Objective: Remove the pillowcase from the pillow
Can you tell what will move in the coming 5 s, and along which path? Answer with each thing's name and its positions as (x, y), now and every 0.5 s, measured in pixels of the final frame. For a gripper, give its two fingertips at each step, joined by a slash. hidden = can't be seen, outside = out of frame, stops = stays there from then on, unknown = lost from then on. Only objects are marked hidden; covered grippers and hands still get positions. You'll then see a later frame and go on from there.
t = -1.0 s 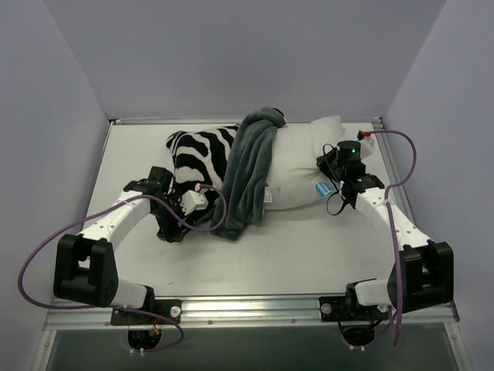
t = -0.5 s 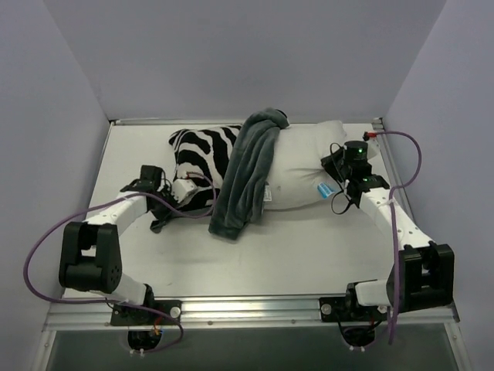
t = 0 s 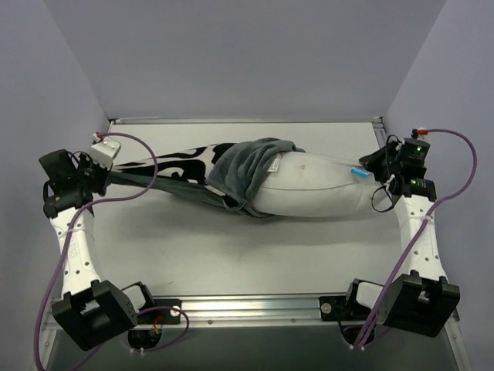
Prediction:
white pillow: (290, 182) (272, 184) (256, 215) (250, 221) (252, 217) (272, 196) (300, 182) (237, 190) (167, 213) (179, 212) (185, 211)
zebra-print pillowcase with gray lining: (212, 174) (189, 180) (187, 198) (179, 195) (181, 190) (198, 172) (191, 158) (121, 175) (84, 201) (108, 201) (113, 202)
robot's left gripper: (104, 173)/(104, 173) (76, 166)/(76, 166) (104, 147)/(104, 147) (100, 149)/(100, 149) (101, 149)/(101, 149) (77, 147)/(78, 147) (51, 136)/(51, 136) outside (30, 134)/(30, 134) (87, 143)/(87, 143) (146, 160)/(166, 178)
robot's right gripper: (363, 160)/(364, 161) (342, 129)/(351, 132) (260, 184)/(283, 163) (240, 236)/(261, 212) (222, 225)/(242, 205) (270, 184)/(271, 184) (344, 162)/(345, 162) (389, 158)/(389, 158) (262, 171)/(287, 159) (222, 192)/(242, 193) (235, 183)/(235, 183)

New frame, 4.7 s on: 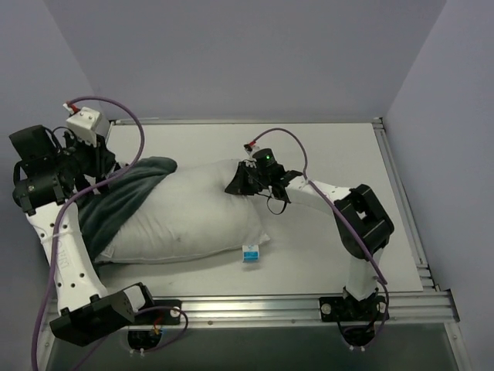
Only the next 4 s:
white pillow: (175, 213) (193, 209) (218, 203) (254, 196) (291, 187) (332, 174) (313, 177) (303, 179) (303, 179)
zebra-print pillowcase with gray lining: (104, 202) (121, 202) (135, 209) (145, 211) (151, 212) (143, 209) (155, 207) (159, 206) (159, 206)
robot's left gripper: (107, 152)/(116, 155) (151, 180)/(170, 196) (156, 182)/(161, 185) (134, 178)/(134, 178) (128, 181)/(128, 181) (98, 178)/(98, 178) (149, 143)/(160, 148) (132, 142)/(158, 151) (104, 201)/(134, 206)
robot's right gripper: (226, 191)/(226, 191) (241, 180)/(242, 181) (263, 175)/(264, 175) (316, 166)/(316, 167) (363, 168)/(363, 169) (404, 156)/(405, 157) (375, 184)/(385, 198) (381, 150)/(405, 169) (372, 158)/(397, 175)

